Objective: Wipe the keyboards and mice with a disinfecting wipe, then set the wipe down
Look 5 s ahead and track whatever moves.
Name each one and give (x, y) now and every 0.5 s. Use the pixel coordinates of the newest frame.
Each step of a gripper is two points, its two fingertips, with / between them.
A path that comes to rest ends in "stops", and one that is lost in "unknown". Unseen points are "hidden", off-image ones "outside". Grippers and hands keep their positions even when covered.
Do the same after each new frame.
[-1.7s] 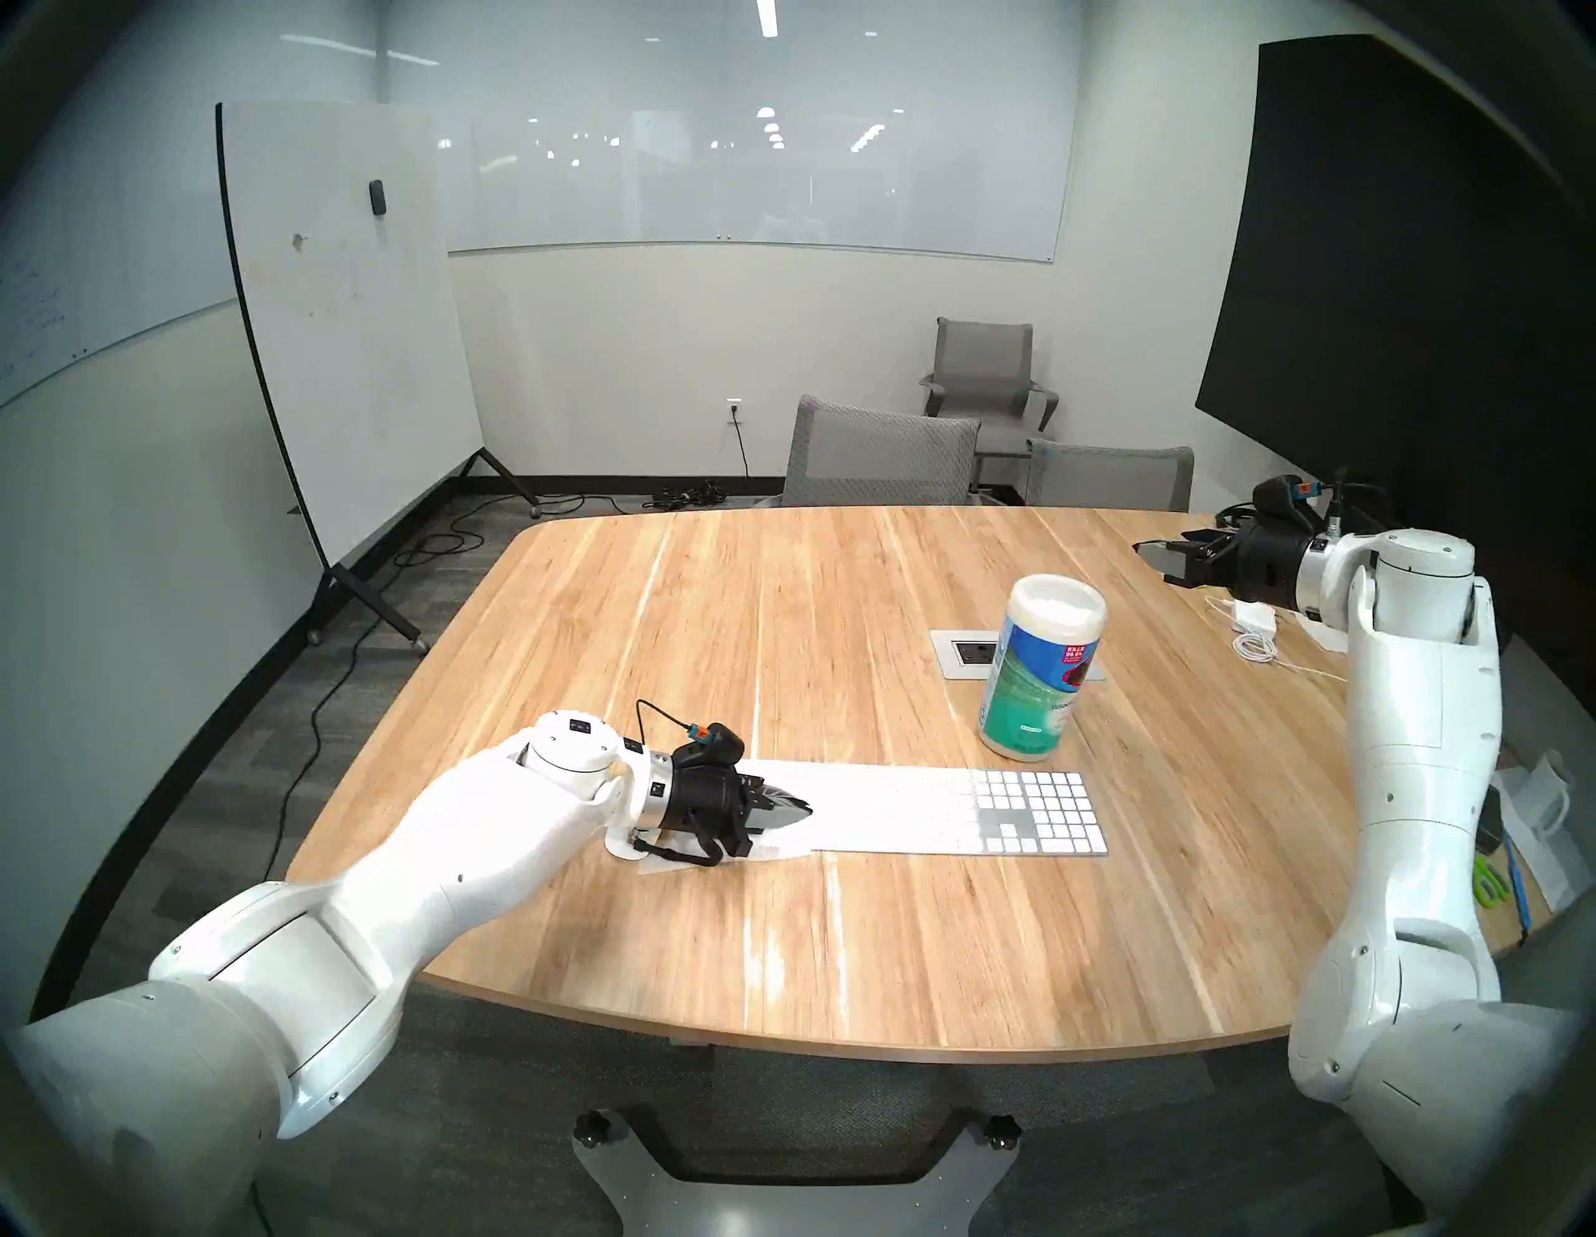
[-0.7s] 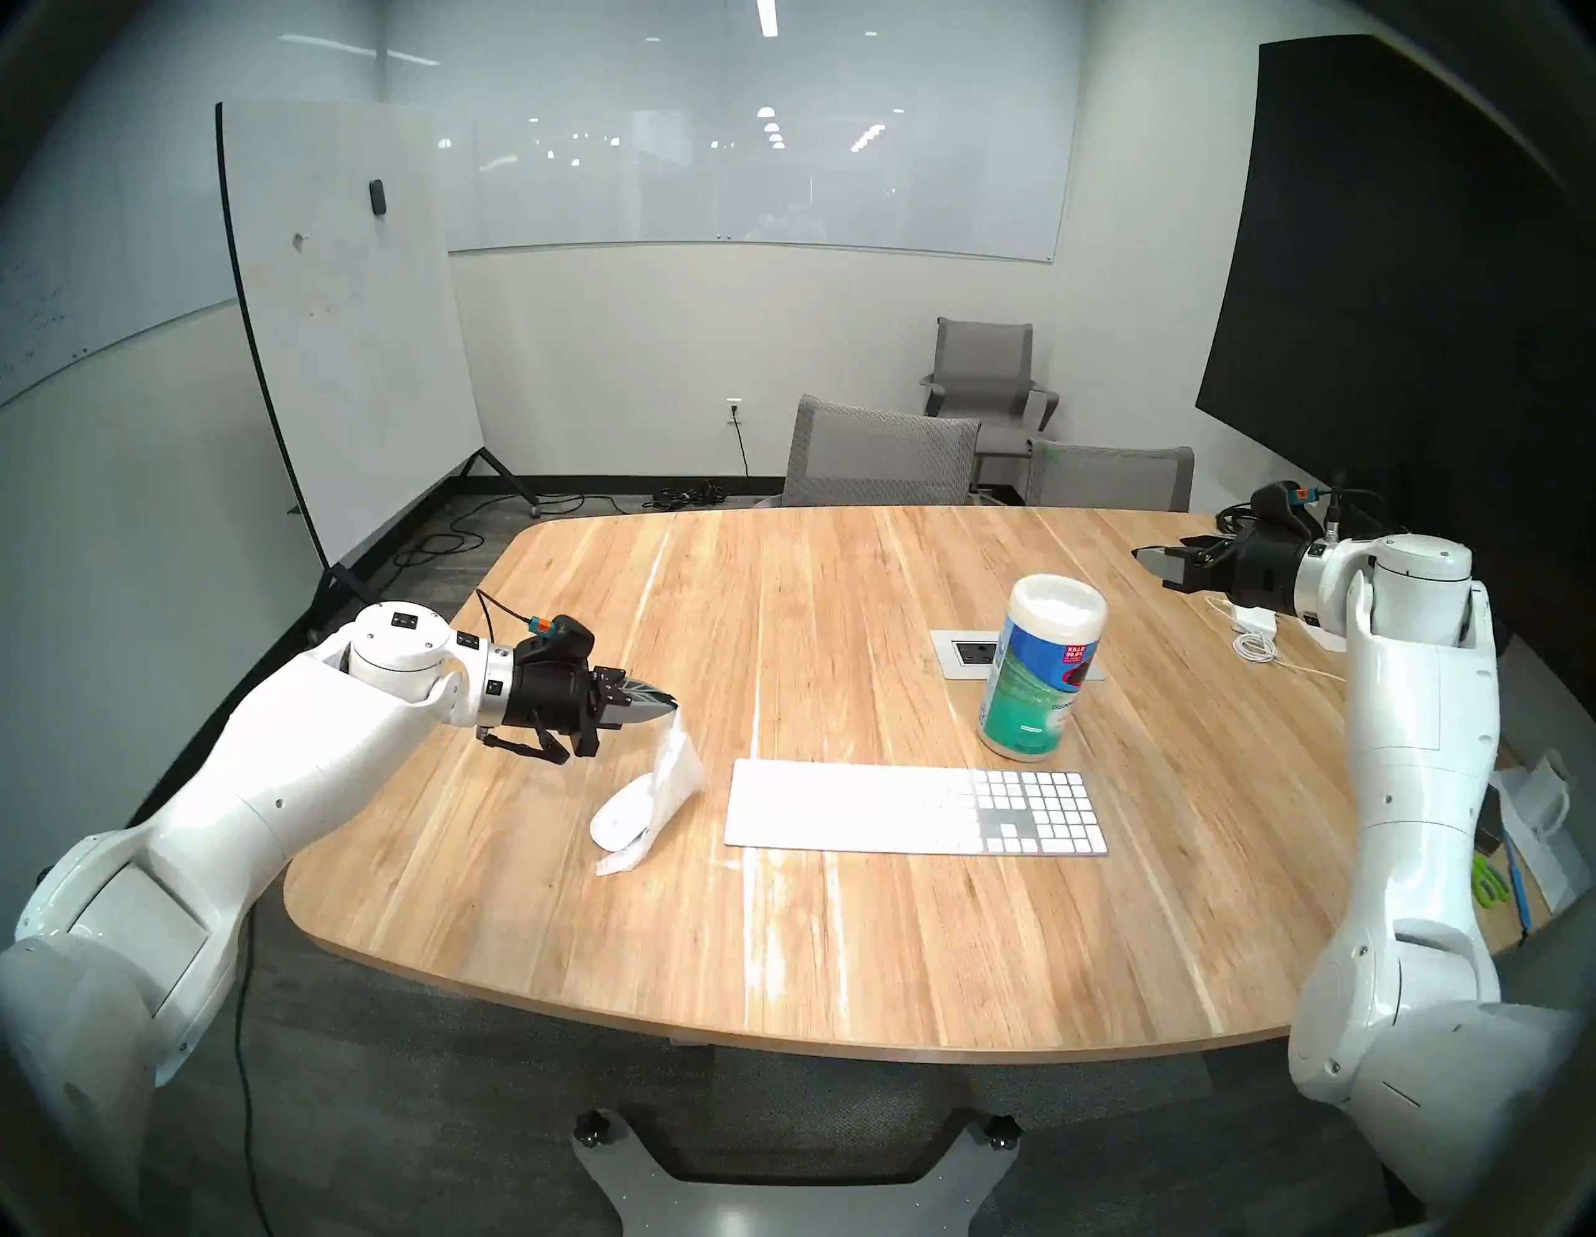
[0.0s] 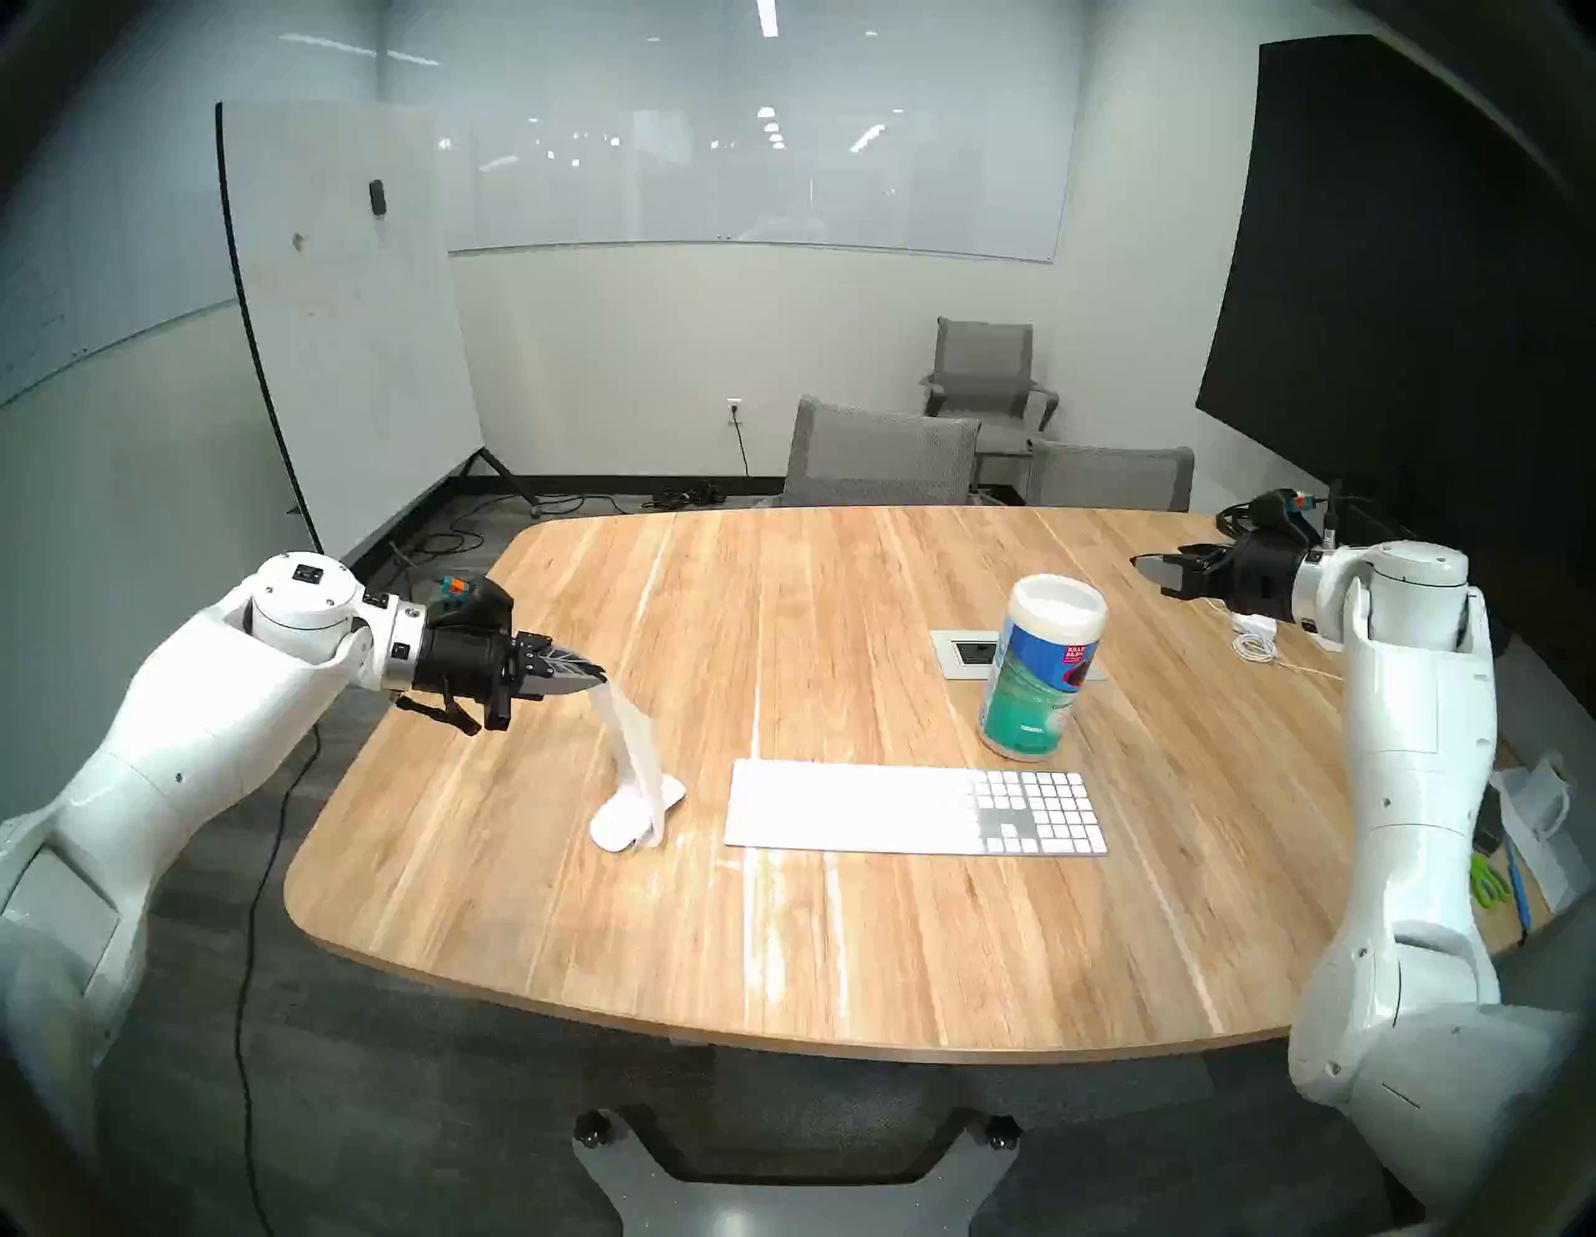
white disinfecting wipe: (633, 758) (635, 781) (646, 813) (662, 854) (675, 936) (674, 953) (679, 864) (684, 776) (662, 757) (640, 779) (626, 800)
robot's left gripper: (604, 674)/(605, 676) (585, 672)/(585, 675) (618, 743)/(618, 746) (636, 909)/(635, 911) (632, 1018)/(632, 1021) (646, 1044)/(645, 1047) (696, 886)/(695, 890) (691, 670)/(691, 673) (640, 654)/(640, 657) (625, 690)/(626, 692) (608, 719)/(609, 720)

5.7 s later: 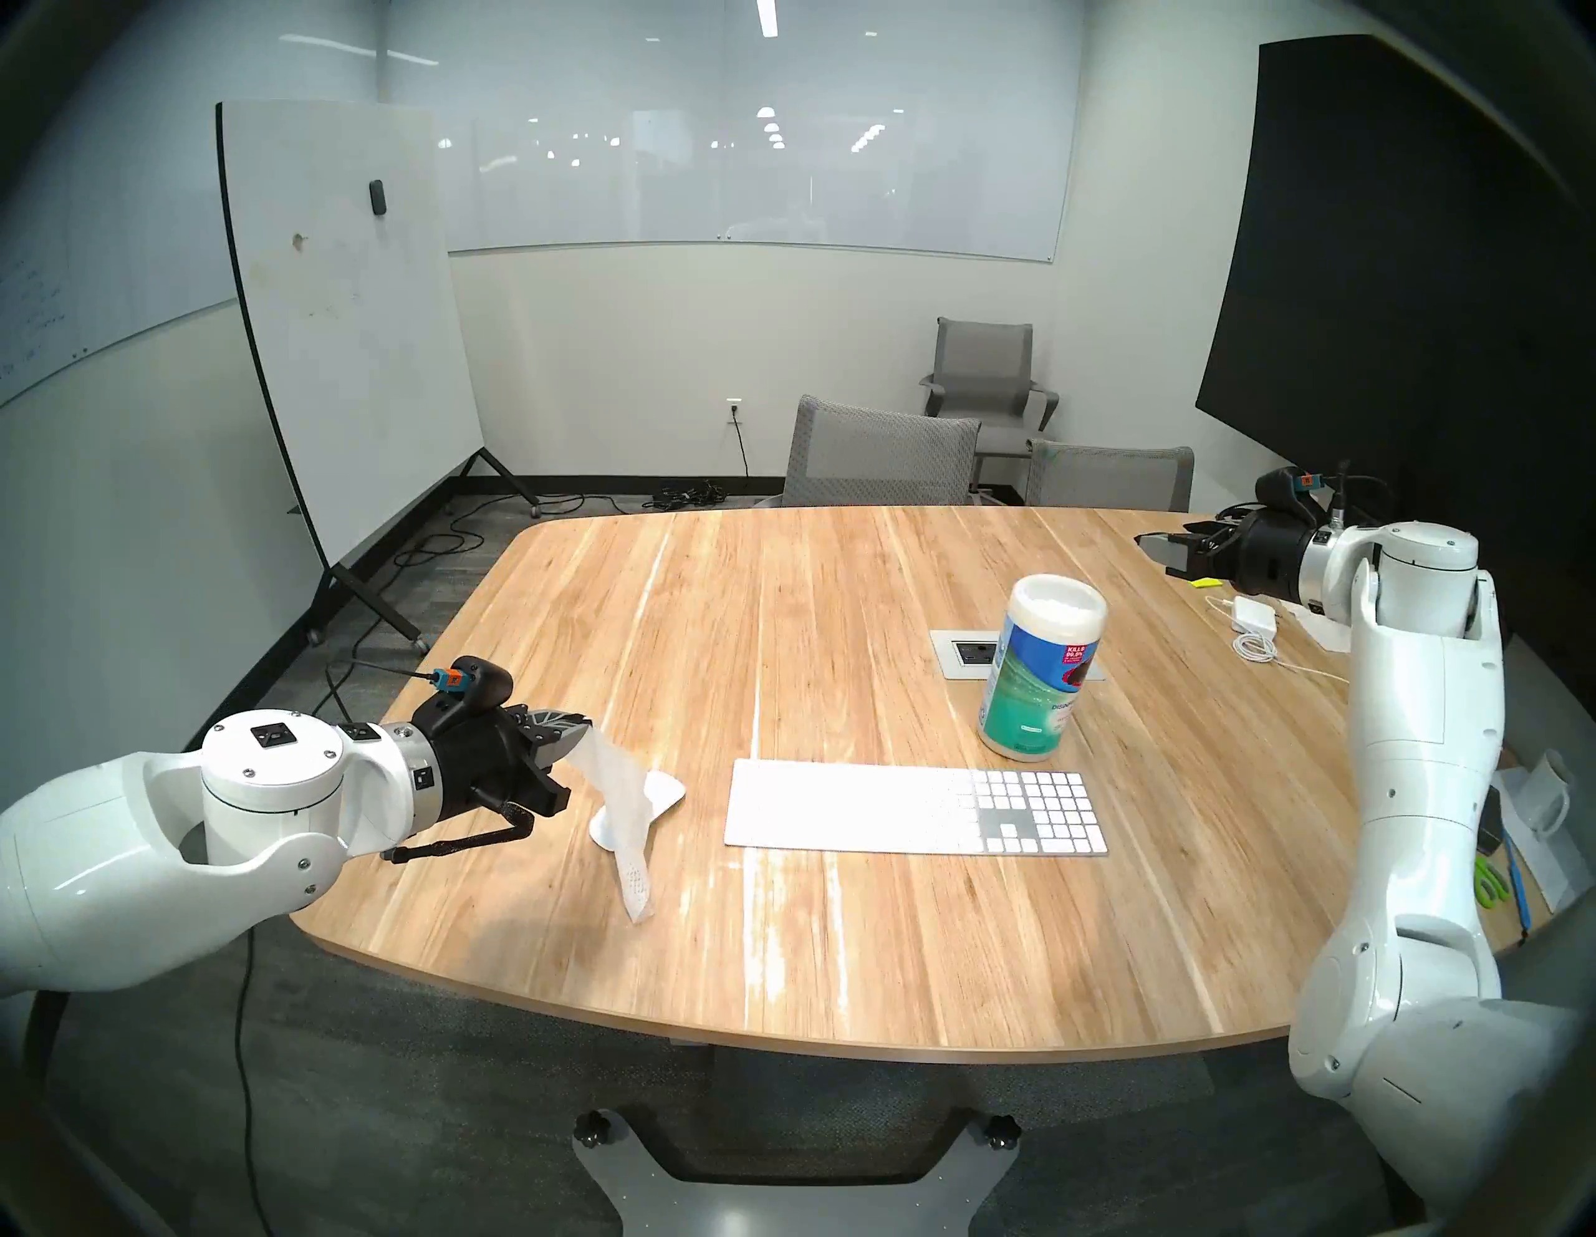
white disinfecting wipe: (616, 808) (617, 826) (617, 840) (616, 840) (620, 840) stops
robot's left gripper: (587, 719)/(590, 721) (571, 739)/(574, 740) (577, 800)/(579, 801) (598, 799)/(600, 800) (629, 814)/(631, 815) (626, 795)/(628, 796) (622, 803)/(624, 805) (638, 809)/(640, 810) (651, 804)/(653, 805) (641, 787)/(642, 788) (661, 797)/(663, 799)

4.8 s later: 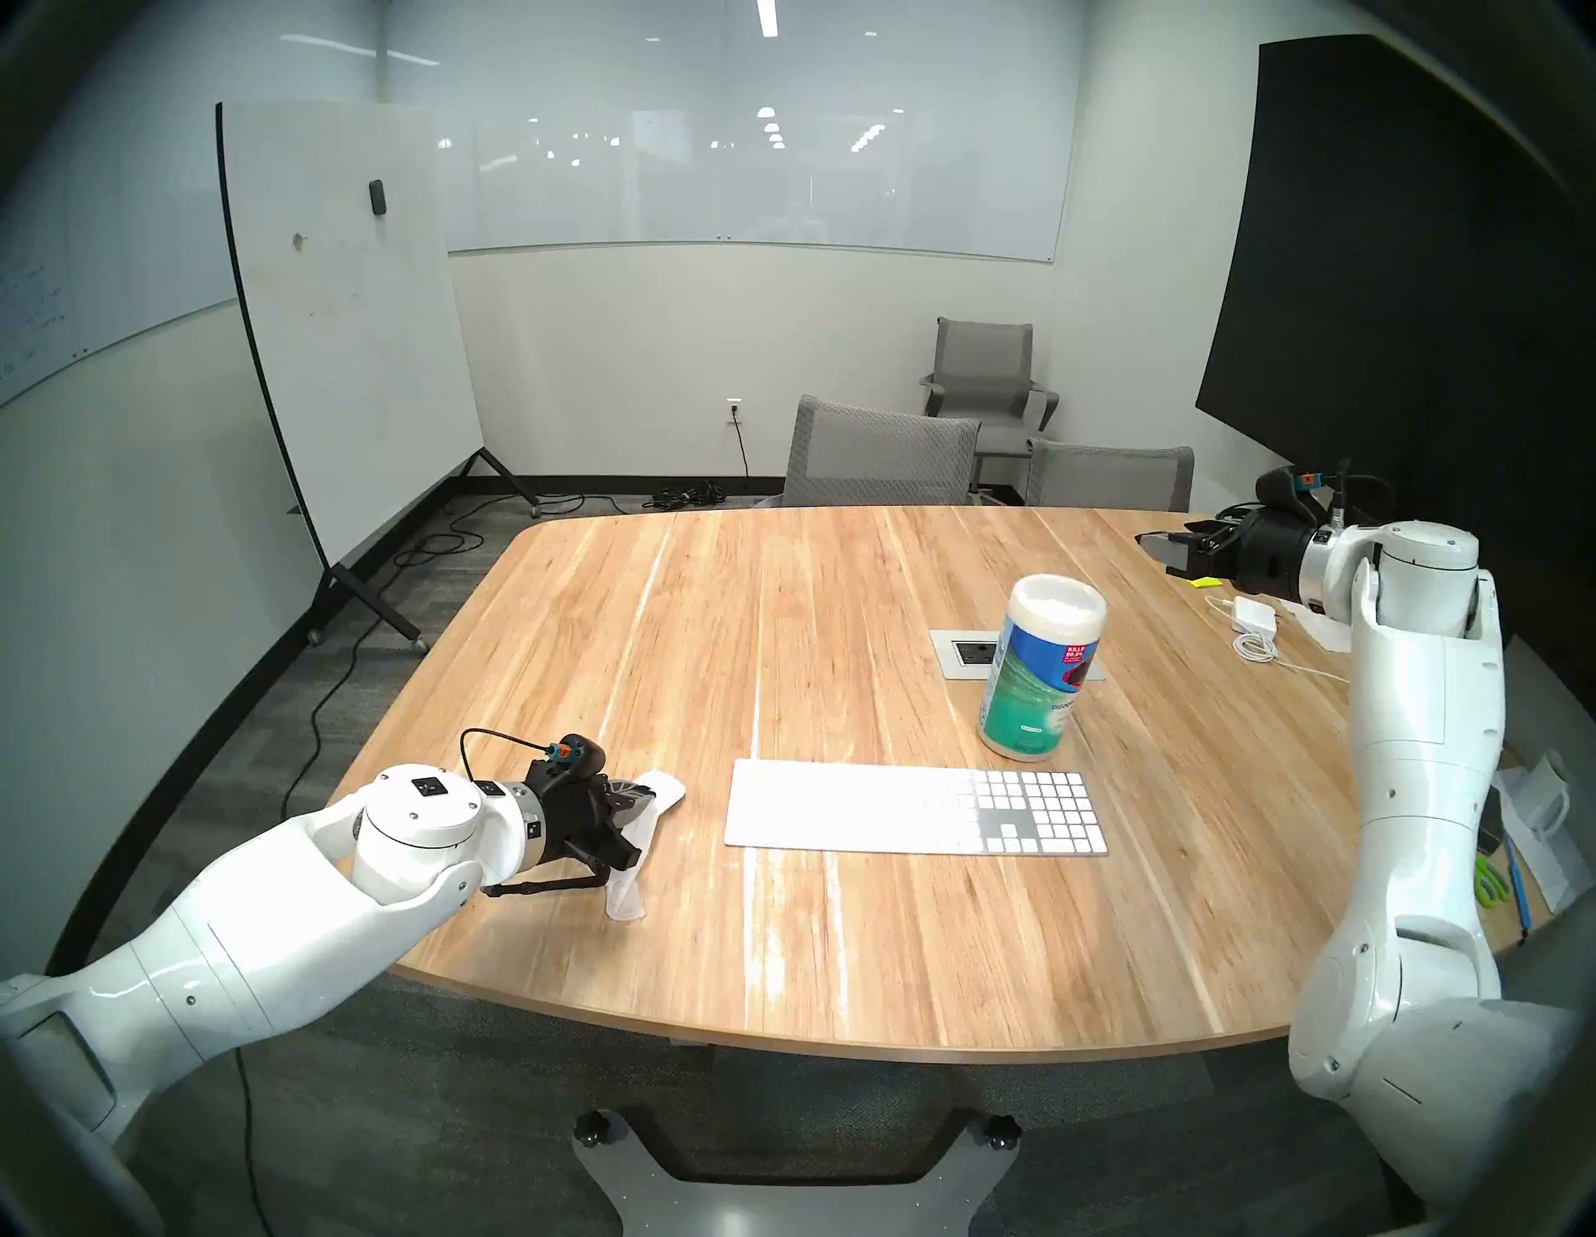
white disinfecting wipe: (628, 843) (631, 843) (629, 841) (629, 840) (632, 836) (636, 827) (633, 824) (607, 839) (587, 848) (578, 851) (572, 852)
white computer mouse: (636, 810) (636, 810) (636, 810) (636, 810) (636, 810) (636, 810) (633, 812) (619, 818) (602, 825) (588, 830) (580, 834)
robot's left gripper: (652, 790)/(654, 791) (672, 789)/(674, 790) (668, 780)/(669, 781) (651, 780)/(652, 782) (652, 778)/(654, 779) (676, 757)/(678, 758) (693, 756)/(695, 757) (671, 786)/(673, 788) (628, 801)/(629, 802) (653, 775)/(655, 776) (653, 753)/(655, 754)

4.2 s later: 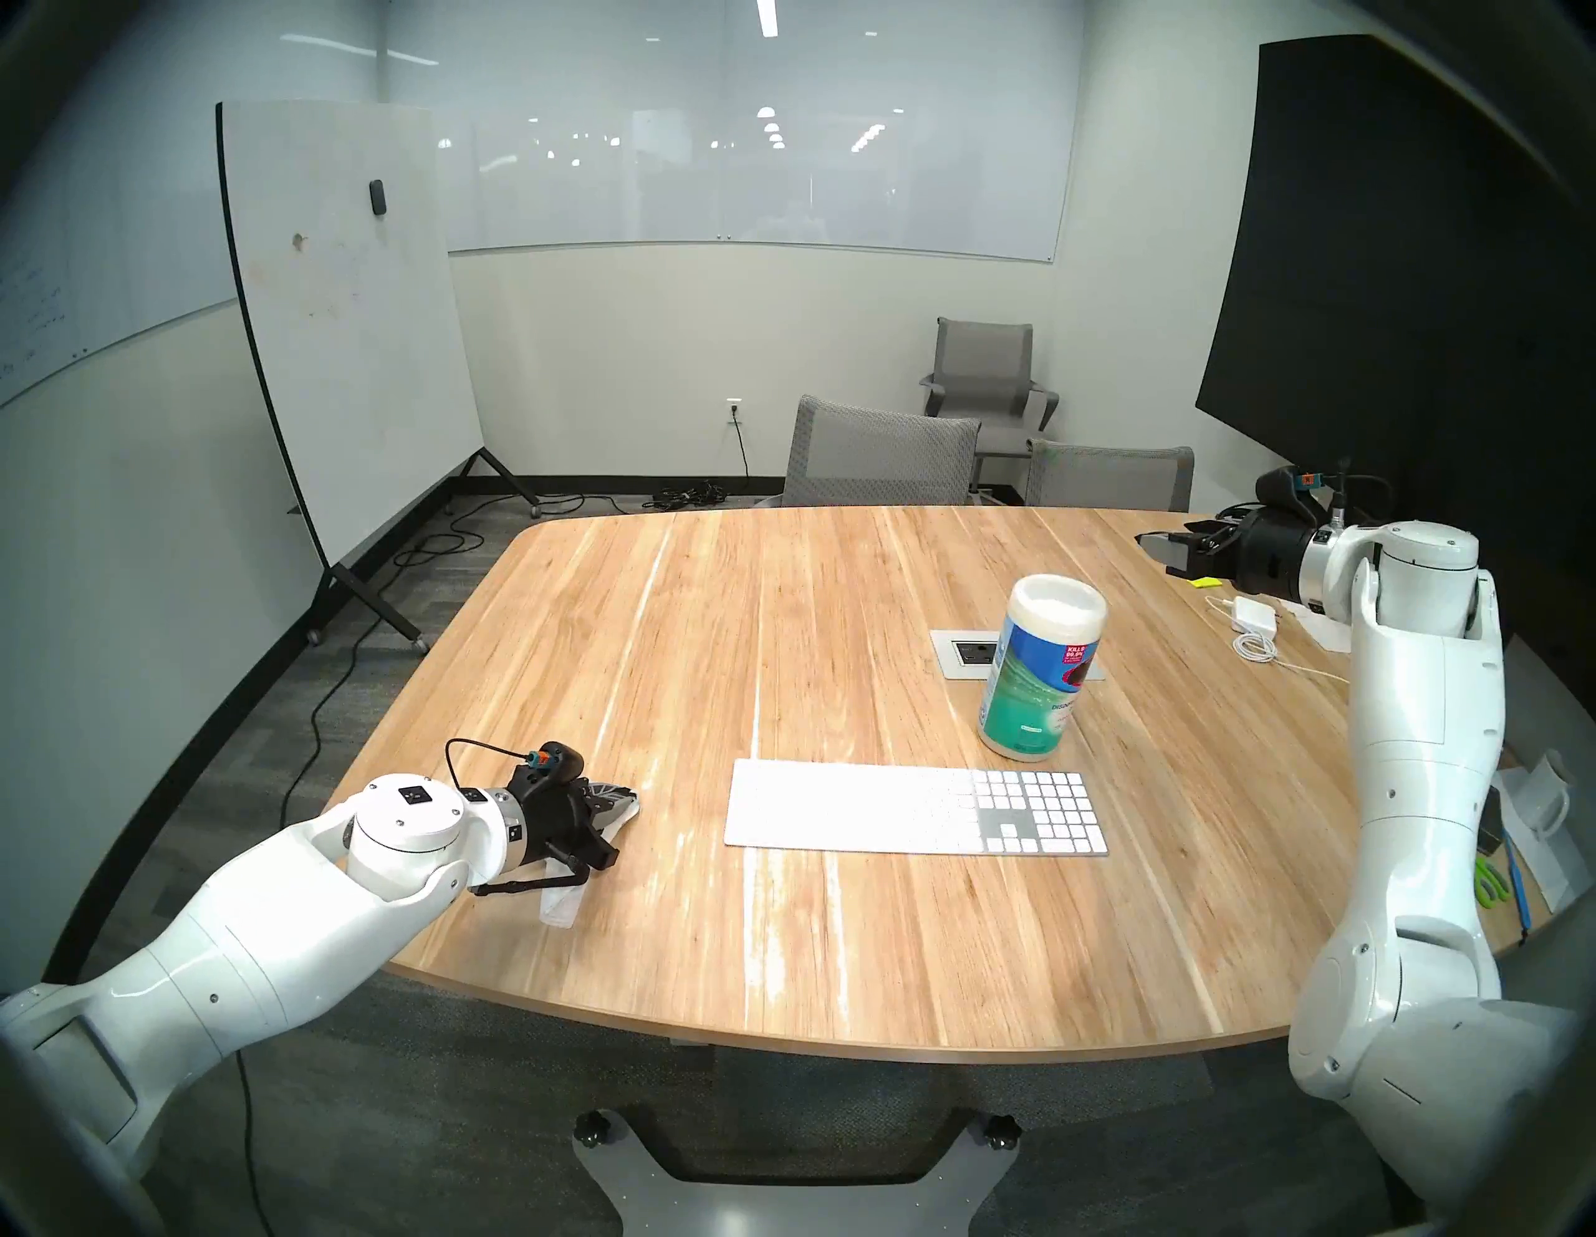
white disinfecting wipe: (581, 850) (575, 851) (570, 852) (571, 852) (584, 849) (620, 817) (663, 778) (651, 716) (633, 683) (643, 701) (608, 666)
white computer mouse: (594, 828) (585, 832) (576, 836) (571, 838) hidden hidden (556, 855) stops
robot's left gripper: (632, 792)/(634, 793) (661, 760)/(663, 762) (628, 779)/(630, 781) (580, 816)/(582, 818) (607, 822)/(609, 823) (648, 781)/(650, 783) (668, 684)/(670, 685) (630, 630)/(632, 631) (610, 592)/(612, 592) (625, 598)/(628, 598) (591, 577)/(593, 578)

